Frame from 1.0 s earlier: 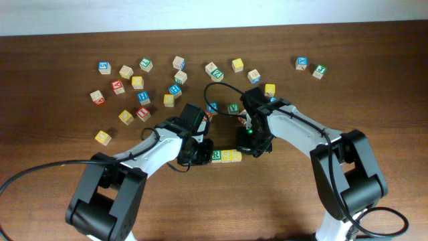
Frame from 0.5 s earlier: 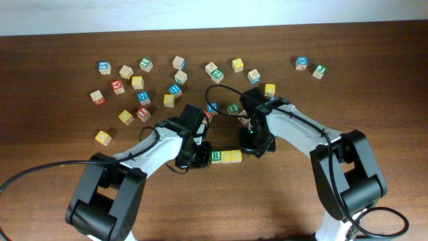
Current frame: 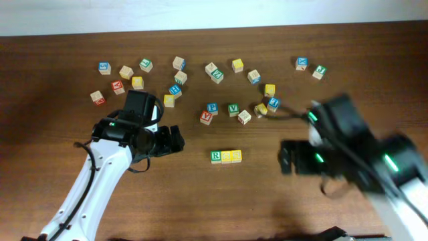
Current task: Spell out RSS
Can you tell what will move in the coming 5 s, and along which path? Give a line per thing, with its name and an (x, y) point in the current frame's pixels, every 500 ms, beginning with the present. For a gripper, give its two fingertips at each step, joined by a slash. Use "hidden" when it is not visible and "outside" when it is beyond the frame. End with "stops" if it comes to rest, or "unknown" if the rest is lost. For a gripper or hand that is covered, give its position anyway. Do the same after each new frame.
robot's left gripper: (149, 151)/(181, 142) (149, 151)/(181, 142) (149, 151)/(181, 142) (149, 151)/(181, 142) (149, 151)/(181, 142) (149, 151)/(181, 142) (149, 151)/(181, 142) (149, 151)/(181, 142) (124, 133)/(159, 135) (110, 152)/(148, 157) (106, 148)/(144, 150)
robot's right gripper: (279, 157)/(318, 158) (308, 195)/(346, 190) (300, 177)/(335, 168) (286, 153)/(321, 138) (292, 148)/(325, 141) (297, 146)/(332, 143) stops

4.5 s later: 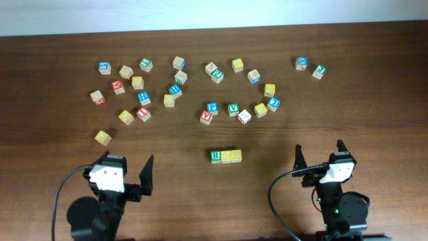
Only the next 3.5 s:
robot's left gripper: (110, 152)/(148, 157) (106, 148)/(144, 150) (97, 156)/(134, 151) (101, 155)/(138, 152) stops

